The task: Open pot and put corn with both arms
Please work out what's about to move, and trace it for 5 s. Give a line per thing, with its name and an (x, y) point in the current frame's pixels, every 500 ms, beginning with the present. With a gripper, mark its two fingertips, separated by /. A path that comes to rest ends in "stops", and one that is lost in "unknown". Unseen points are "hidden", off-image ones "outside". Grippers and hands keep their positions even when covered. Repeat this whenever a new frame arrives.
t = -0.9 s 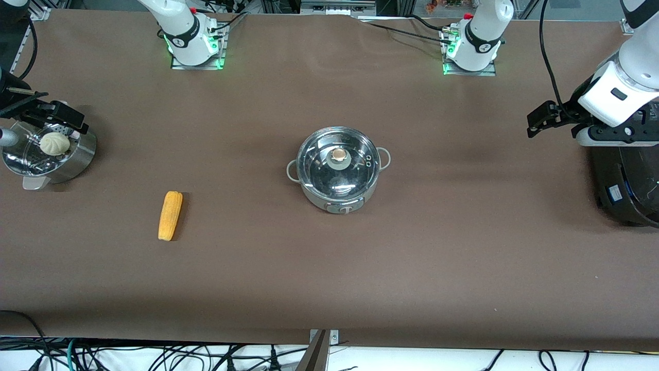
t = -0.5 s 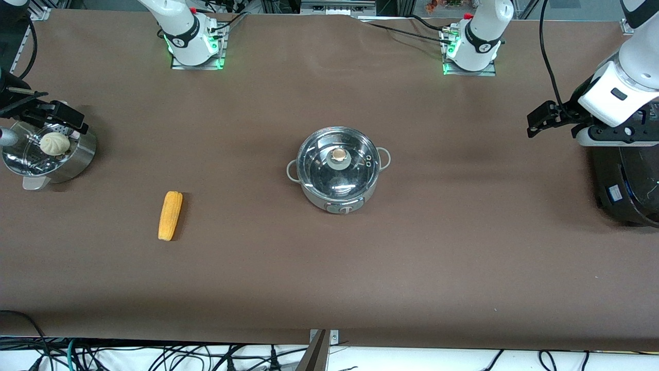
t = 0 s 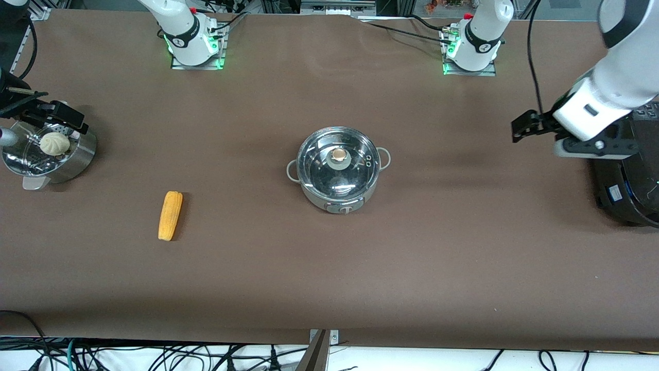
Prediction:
yellow corn cob: (170, 215) (170, 215) (170, 215) (172, 215) (173, 215) (196, 201) (261, 158) (293, 154) (317, 161) (340, 168) (334, 167)
glass pot lid with knob: (338, 163) (338, 163) (339, 163) (350, 162) (360, 160) (392, 167) (467, 187) (481, 192) (476, 192) stops
robot's left gripper: (516, 138)/(555, 140) (417, 132)/(455, 139) (338, 150)/(370, 154) (326, 154)/(356, 158) (332, 156)/(348, 158) (405, 137)/(424, 138) (492, 179)/(509, 182) (469, 186)/(490, 190) (520, 148)/(561, 153) (533, 128)/(576, 131) (533, 128)/(576, 131)
robot's right gripper: (45, 125)/(84, 130) (47, 127)/(86, 132) (103, 180)/(135, 183) (144, 210)/(172, 212) (155, 215)/(181, 217) (172, 211)/(184, 212) (240, 156)/(251, 158) (330, 155)/(341, 157) (332, 165)/(341, 168) (333, 151)/(353, 156) (241, 163)/(277, 169)

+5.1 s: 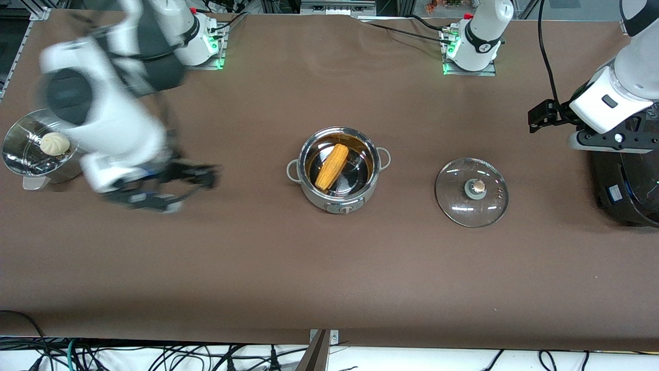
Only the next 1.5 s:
robot's right gripper: (175, 177)/(212, 185) (84, 179)/(121, 189) (36, 133)/(79, 140) (30, 133)/(71, 136)

